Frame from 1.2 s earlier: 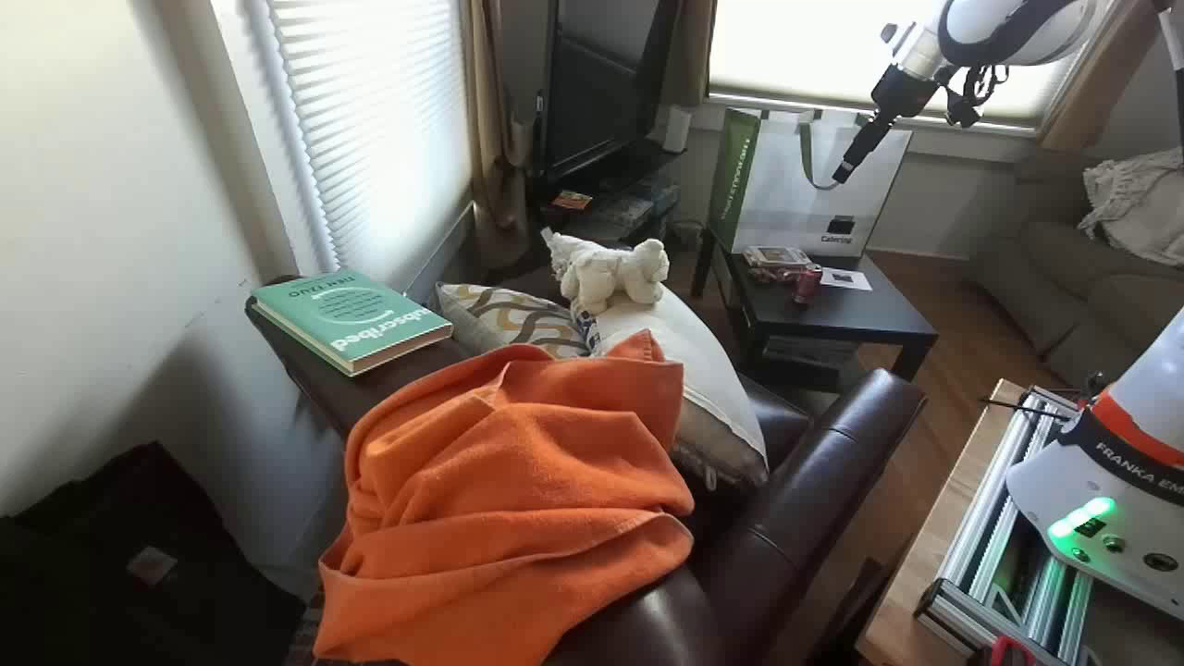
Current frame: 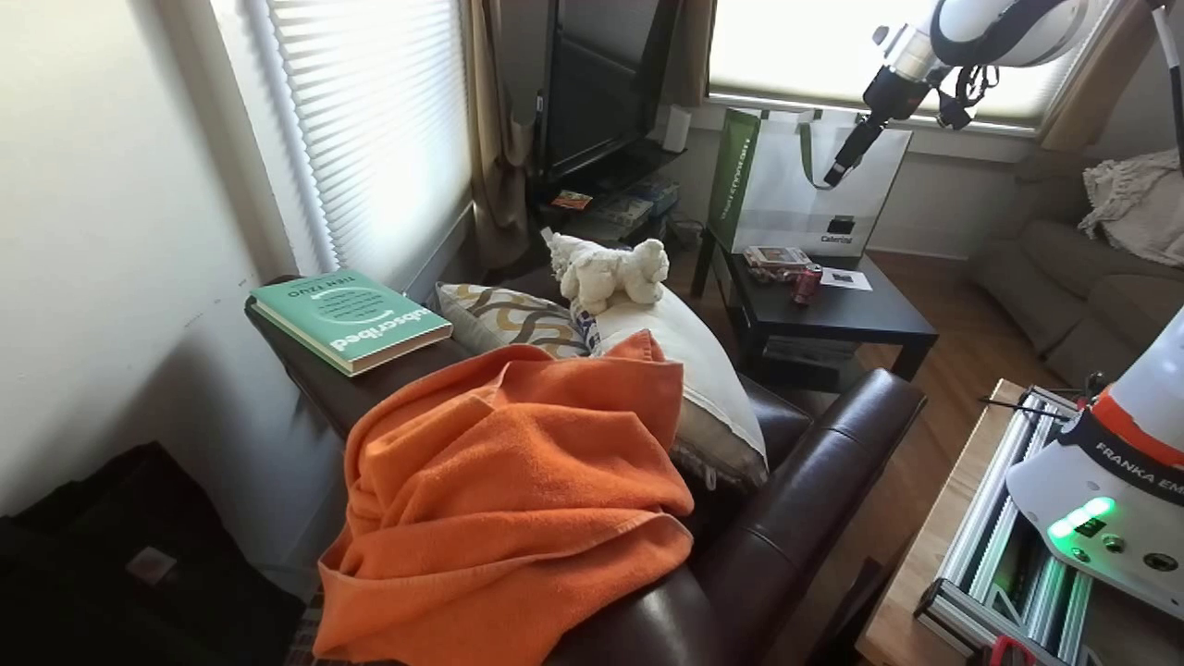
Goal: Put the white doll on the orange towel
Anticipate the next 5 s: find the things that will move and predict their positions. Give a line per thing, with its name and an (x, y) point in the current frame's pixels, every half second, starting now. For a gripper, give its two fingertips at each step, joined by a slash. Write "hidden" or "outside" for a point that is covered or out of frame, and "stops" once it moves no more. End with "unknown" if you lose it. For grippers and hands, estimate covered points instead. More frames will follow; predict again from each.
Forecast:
white plush doll: (616, 274) (616, 274) (616, 274) (616, 274) (616, 274) (616, 274) (616, 274) (619, 267) (626, 245) (590, 308) (553, 371)
gripper: (846, 163)/(831, 182) (775, 179)/(771, 205) (755, 178)/(754, 206) (701, 191)/(715, 221) (648, 211)/(674, 243) (614, 244)/(642, 277) (612, 263)/(627, 282) (619, 262)/(623, 267) (644, 231)/(650, 234) (657, 294)/(666, 297) (572, 363)/(580, 368)

